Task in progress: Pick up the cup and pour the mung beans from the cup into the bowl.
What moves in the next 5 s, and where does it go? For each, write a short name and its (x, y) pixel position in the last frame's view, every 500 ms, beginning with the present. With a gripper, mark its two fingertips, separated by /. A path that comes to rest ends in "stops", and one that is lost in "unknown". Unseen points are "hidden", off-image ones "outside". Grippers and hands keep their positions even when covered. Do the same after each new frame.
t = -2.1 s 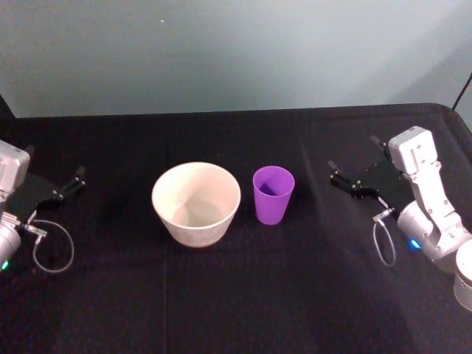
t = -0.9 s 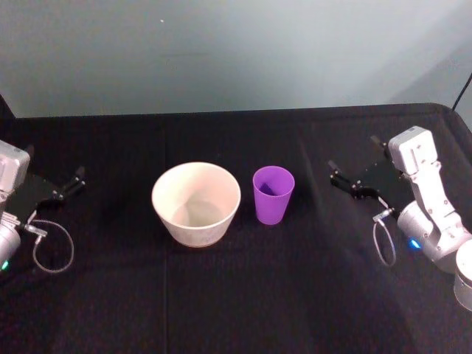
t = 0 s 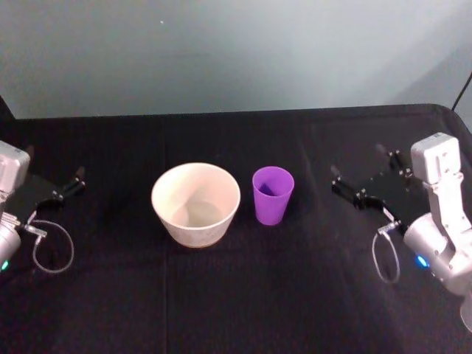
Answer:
robot's right gripper: (334, 175)/(376, 153) (308, 211)/(345, 189) (271, 230)/(304, 201) (264, 232)/(298, 200) (263, 224)/(299, 196) (259, 214)/(295, 189) (249, 205)/(285, 180) (255, 202)/(291, 179) (254, 199)/(291, 176) (249, 195)/(286, 172) (249, 195)/(286, 171)

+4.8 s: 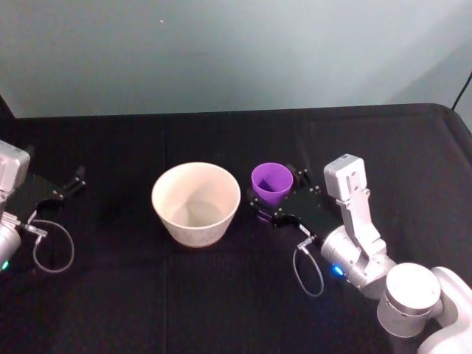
purple plastic cup: (271, 191) (271, 191) (271, 191) (273, 184) (284, 165) (292, 134) (282, 121) (277, 119) stops
robot's right gripper: (250, 195)/(286, 171) (250, 194)/(284, 172) (253, 191)/(281, 174) (254, 190)/(282, 172) (265, 167)/(291, 146) (280, 139)/(303, 114) (260, 124)/(282, 97) stops

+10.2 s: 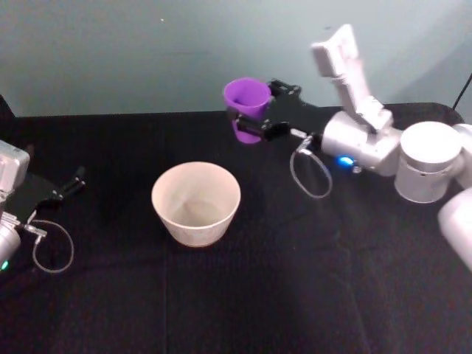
purple plastic cup: (248, 109) (232, 118) (236, 128) (239, 137) (239, 141) (236, 143) (234, 145) (233, 144) (232, 143) (232, 141) (239, 133)
green mung beans: hidden (240, 123) (242, 133) (244, 143) (238, 150) (227, 162) (212, 189) (202, 206) (197, 211) stops
robot's right gripper: (229, 116)/(251, 91) (221, 132)/(237, 100) (235, 142)/(240, 106) (239, 157)/(236, 124) (234, 158)/(226, 128) (232, 161)/(219, 136) (231, 163)/(217, 139) (230, 164)/(213, 143) (230, 159)/(212, 141) (231, 158)/(211, 143) (235, 148)/(219, 129)

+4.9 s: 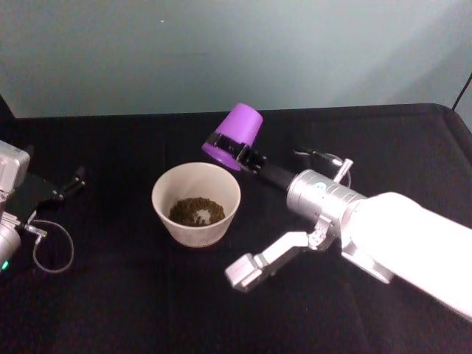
purple plastic cup: (233, 136) (264, 122) (265, 136) (264, 150) (265, 151) (272, 158) (270, 171) (270, 174) (269, 177) stops
robot's right gripper: (233, 152)/(214, 136) (258, 136)/(265, 102) (253, 151)/(269, 121) (252, 160)/(267, 132) (250, 159)/(265, 130) (261, 168)/(276, 139) (256, 182)/(271, 157) (255, 184)/(271, 161) (255, 183)/(271, 160) (254, 186)/(273, 157) (253, 187)/(275, 156)

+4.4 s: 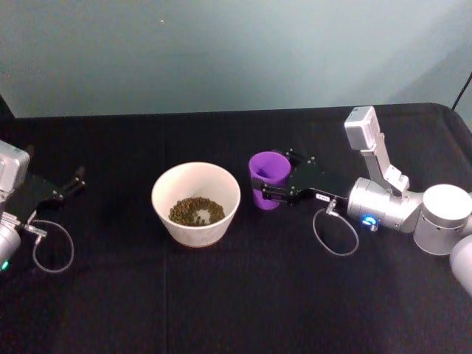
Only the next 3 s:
robot's right gripper: (254, 184)/(272, 158) (253, 187)/(274, 157) (259, 175)/(282, 143) (283, 146)/(320, 120) (322, 142)/(364, 128) stops

